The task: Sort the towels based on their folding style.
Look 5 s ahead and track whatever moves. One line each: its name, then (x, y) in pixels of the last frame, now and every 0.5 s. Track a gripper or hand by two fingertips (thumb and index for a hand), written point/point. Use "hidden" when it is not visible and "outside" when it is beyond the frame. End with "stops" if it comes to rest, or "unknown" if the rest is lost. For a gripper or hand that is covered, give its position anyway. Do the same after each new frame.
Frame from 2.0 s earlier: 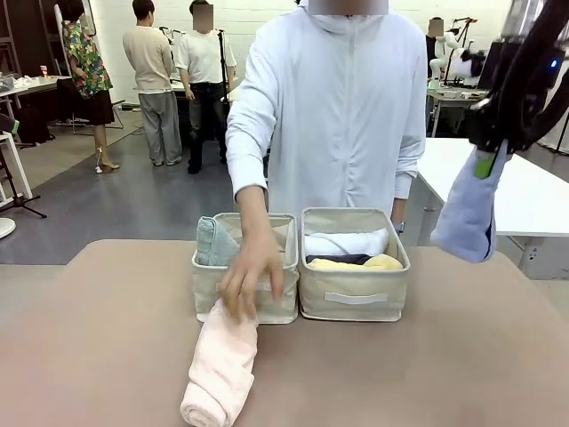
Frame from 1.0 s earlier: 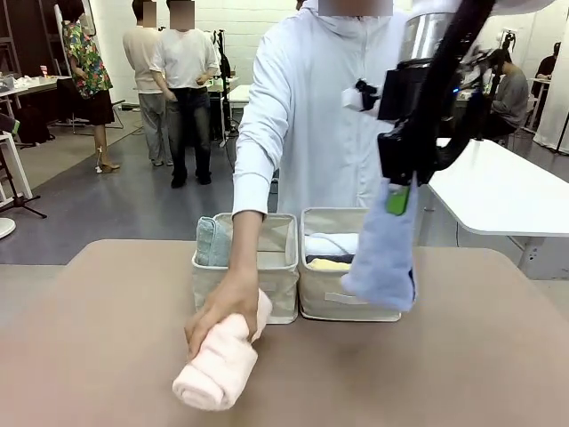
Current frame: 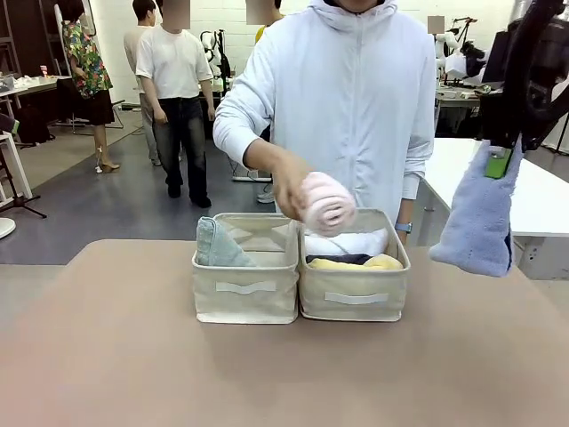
pink rolled towel: (320, 203) (339, 214) (347, 243) stops
blue triangle-folded towel: (477, 217) (466, 216) (469, 219) (438, 228) (393, 272) (386, 270) (352, 257) (316, 226) (280, 215) (290, 207) (297, 189)
hand on the left: (322, 182)/(303, 208) (351, 200)/(370, 213) (359, 232)/(376, 253) (358, 230)/(376, 247) (313, 196)/(328, 197) outside outside outside outside outside outside
robot's right gripper: (500, 180)/(493, 179) (490, 181)/(483, 180) (495, 182)/(488, 181) (463, 191)/(456, 191) (410, 228)/(404, 229) (410, 227)/(405, 228) (368, 217)/(368, 220) (335, 182)/(340, 184) (301, 177)/(305, 180) (303, 178)/(306, 180) (321, 149)/(324, 152)

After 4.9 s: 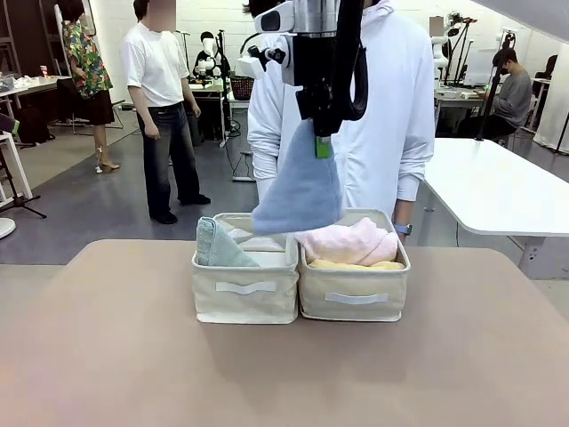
blue triangle-folded towel: (302, 188) (278, 193) (263, 206) (259, 212) (261, 212) (264, 213) (264, 221) (264, 228) (264, 236) (265, 246) (265, 254)
robot's right gripper: (316, 156)/(320, 158) (298, 158)/(301, 160) (278, 173)/(282, 176) (273, 182)/(276, 185) (275, 183)/(278, 186) (285, 177)/(287, 181) (284, 183)/(286, 187) (281, 201)/(284, 206) (275, 189)/(284, 205) (274, 180)/(286, 202) (276, 180)/(288, 201)

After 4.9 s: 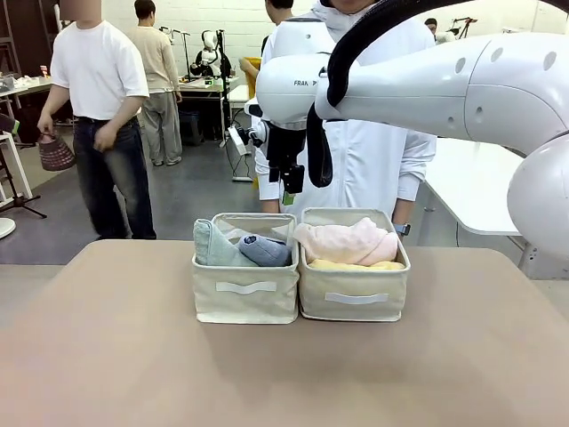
robot's right gripper: (276, 180)/(288, 201) (303, 166)/(316, 185) (399, 155)/(414, 177) (422, 169)/(434, 193) (418, 165)/(432, 188) (481, 88)/(502, 101) (537, 113)/(567, 124) (554, 125)/outside stops

